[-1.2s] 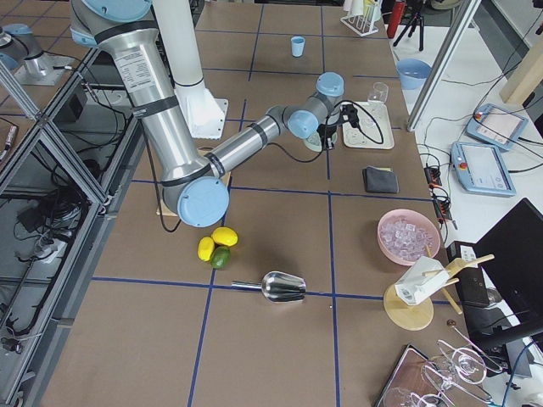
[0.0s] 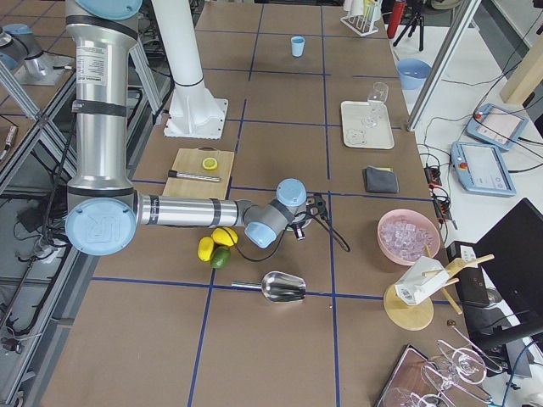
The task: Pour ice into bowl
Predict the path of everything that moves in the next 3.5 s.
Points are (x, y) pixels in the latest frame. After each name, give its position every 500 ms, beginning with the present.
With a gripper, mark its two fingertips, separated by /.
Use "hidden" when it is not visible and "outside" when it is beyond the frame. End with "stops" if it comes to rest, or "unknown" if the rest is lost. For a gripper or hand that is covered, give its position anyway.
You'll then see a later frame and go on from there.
robot's right gripper: (296, 229)/(297, 231) (300, 216)/(306, 233) (311, 224)/(317, 248) (320, 253)/(326, 280) (308, 254)/(308, 283) (303, 253)/(302, 282) (302, 251)/(301, 280) (293, 256)/(291, 285)

